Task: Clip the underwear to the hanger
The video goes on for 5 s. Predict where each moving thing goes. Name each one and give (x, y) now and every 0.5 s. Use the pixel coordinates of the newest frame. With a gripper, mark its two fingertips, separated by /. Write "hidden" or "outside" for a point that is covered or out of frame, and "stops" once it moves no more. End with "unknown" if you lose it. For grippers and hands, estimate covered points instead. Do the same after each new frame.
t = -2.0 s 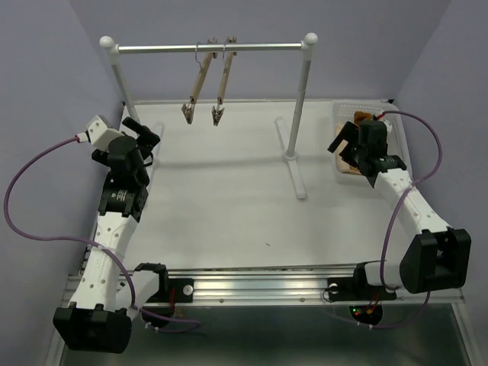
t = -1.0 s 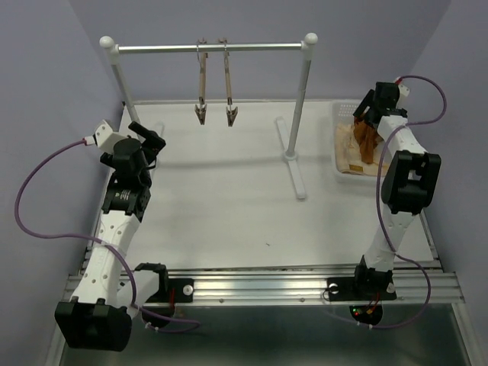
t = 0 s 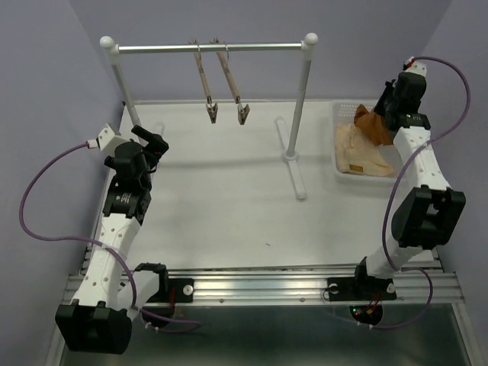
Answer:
brown underwear: (374, 126) (328, 127) (290, 161) (252, 163) (252, 196) (252, 202) stops
robot's left gripper: (140, 155)/(158, 136) (144, 159)/(162, 141) (149, 168)/(167, 149) (146, 174)/(163, 155) (150, 176)/(167, 157) (178, 179)/(198, 165) (243, 224)/(268, 230) (261, 238)/(282, 251) (249, 243)/(264, 253) (252, 249)/(252, 249) (253, 248)/(253, 248)
robot's right gripper: (383, 103)/(383, 103) (333, 98)/(333, 98) (282, 140)/(282, 140) (255, 138)/(255, 138) (252, 215)/(255, 214) (255, 207)/(274, 201) (263, 179)/(283, 179) stops

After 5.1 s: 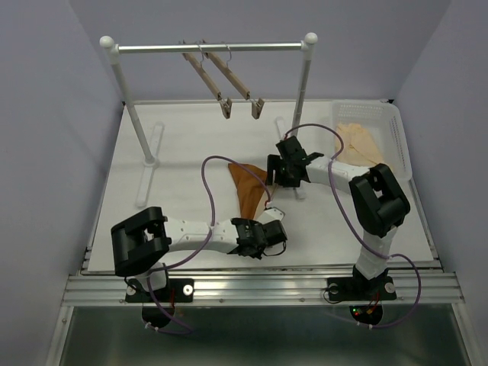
brown underwear: (252, 203) (252, 201) (280, 191) (280, 196) (262, 203) (259, 199) stops
robot's left gripper: (253, 248)/(253, 248) (256, 243)/(256, 243) (269, 230)/(269, 230) (263, 230)/(278, 237) (243, 228)/(266, 232) (215, 219)/(237, 210) (199, 196)/(218, 182) (205, 177)/(225, 169) (216, 184)/(236, 181) (222, 172)/(232, 169) (212, 166)/(218, 162)
robot's right gripper: (267, 183)/(284, 185) (274, 184)/(274, 184) (285, 151)/(285, 151) (263, 157)/(263, 157) (220, 179)/(220, 179) (212, 186)/(233, 182) (248, 206)/(270, 200) (254, 225)/(271, 216) (262, 230)/(267, 227) (276, 225)/(276, 225) (251, 223)/(251, 223)

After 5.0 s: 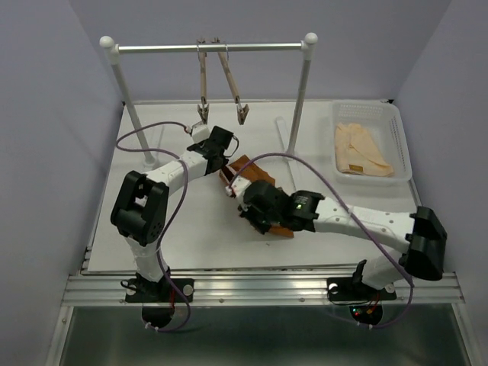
brown underwear: (256, 197) (242, 212) (242, 212) (242, 212) (243, 209) (251, 209) (252, 209) (253, 208) (255, 199) (252, 187) (252, 187)
robot's left gripper: (212, 166)/(218, 162) (184, 187)/(198, 173) (181, 189)/(198, 171) (204, 187)/(221, 175) (207, 176)/(221, 165) (203, 177)/(210, 172) (207, 169)/(216, 164) (233, 210)/(256, 205) (238, 210)/(260, 206) (228, 199)/(250, 196) (225, 177)/(251, 177)
robot's right gripper: (250, 223)/(250, 223) (230, 257)/(239, 231) (239, 212)/(258, 199) (230, 200)/(247, 193) (226, 190)/(243, 185) (244, 186)/(263, 184) (246, 183)/(265, 181) (254, 190)/(275, 188) (253, 174)/(274, 175) (253, 167)/(274, 167) (260, 166)/(280, 164)

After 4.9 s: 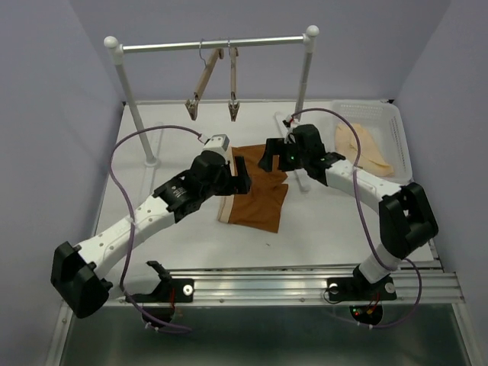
wooden clip hanger: (233, 75) (233, 75) (231, 75) (228, 75) (230, 73) (232, 70) (234, 69) (235, 94) (237, 129) (238, 162) (246, 172)
robot's left gripper: (225, 181)/(250, 181) (219, 150)/(246, 152) (212, 85)/(244, 81) (212, 75)/(243, 69) (224, 77)/(246, 75) (233, 73)/(237, 73) (232, 70)/(237, 70) (234, 97)/(238, 97) (236, 135)/(240, 136) (239, 169)/(241, 169) (247, 174)/(250, 174)
robot's right gripper: (258, 165)/(278, 163) (269, 167)/(290, 165) (270, 166)/(291, 164) (271, 168)/(293, 166) (271, 170)/(293, 167) (271, 170)/(292, 168) (269, 172)/(290, 169) (268, 172)/(289, 169) (262, 174)/(280, 170) (256, 171)/(266, 168) (253, 165)/(255, 169)

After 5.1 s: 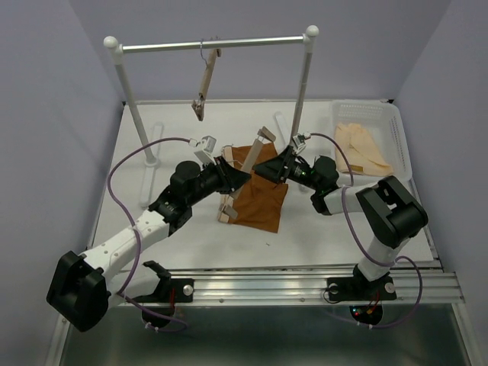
wooden clip hanger: (247, 172) (251, 173) (254, 170) (256, 168) (258, 166) (260, 162) (259, 156) (257, 154) stops
robot's left gripper: (248, 175)/(250, 175) (251, 176)/(254, 176) (255, 173)/(257, 173) (258, 171)/(260, 171) (248, 173)/(263, 171) (240, 181)/(256, 181) (241, 199)/(255, 200) (240, 196)/(252, 196) (241, 198)/(251, 198) (240, 199)/(247, 198) (240, 198)/(244, 198)
robot's right gripper: (253, 165)/(255, 169) (251, 157)/(252, 161) (249, 155)/(248, 157) (248, 154)/(248, 155) (250, 151)/(250, 151) (252, 149)/(252, 149) (251, 142)/(251, 142) (247, 144)/(247, 144) stops

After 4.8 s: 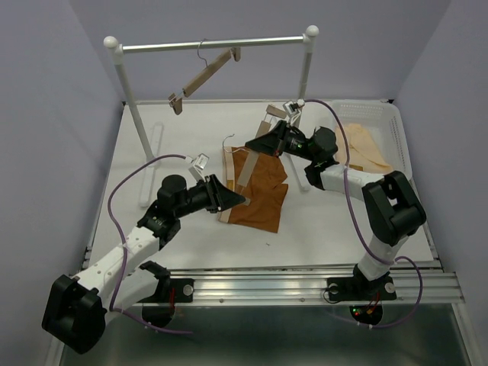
brown underwear: (252, 187) (252, 187) (252, 187) (252, 187) (252, 187) (252, 187) (252, 187) (257, 174) stops
wooden clip hanger: (254, 155) (252, 155) (252, 155) (251, 156) (247, 154) (229, 147) (198, 149) (189, 159) (188, 165) (188, 168) (188, 169)
robot's left gripper: (240, 198)/(244, 197) (237, 197)/(242, 197) (236, 198)/(244, 198) (240, 200)/(241, 200) (238, 199)/(239, 199) (232, 191)/(234, 190) (203, 184)/(206, 182) (197, 194)/(200, 192) (196, 199)/(199, 196) stops
robot's right gripper: (245, 143)/(245, 143) (244, 143)/(244, 143) (244, 144)/(244, 144) (243, 145)/(243, 145) (242, 144)/(241, 145) (241, 150)/(247, 152) (240, 182)/(252, 182) (243, 182)/(259, 176) (233, 203)/(246, 184) (235, 212)/(243, 192) (233, 214)/(238, 199)

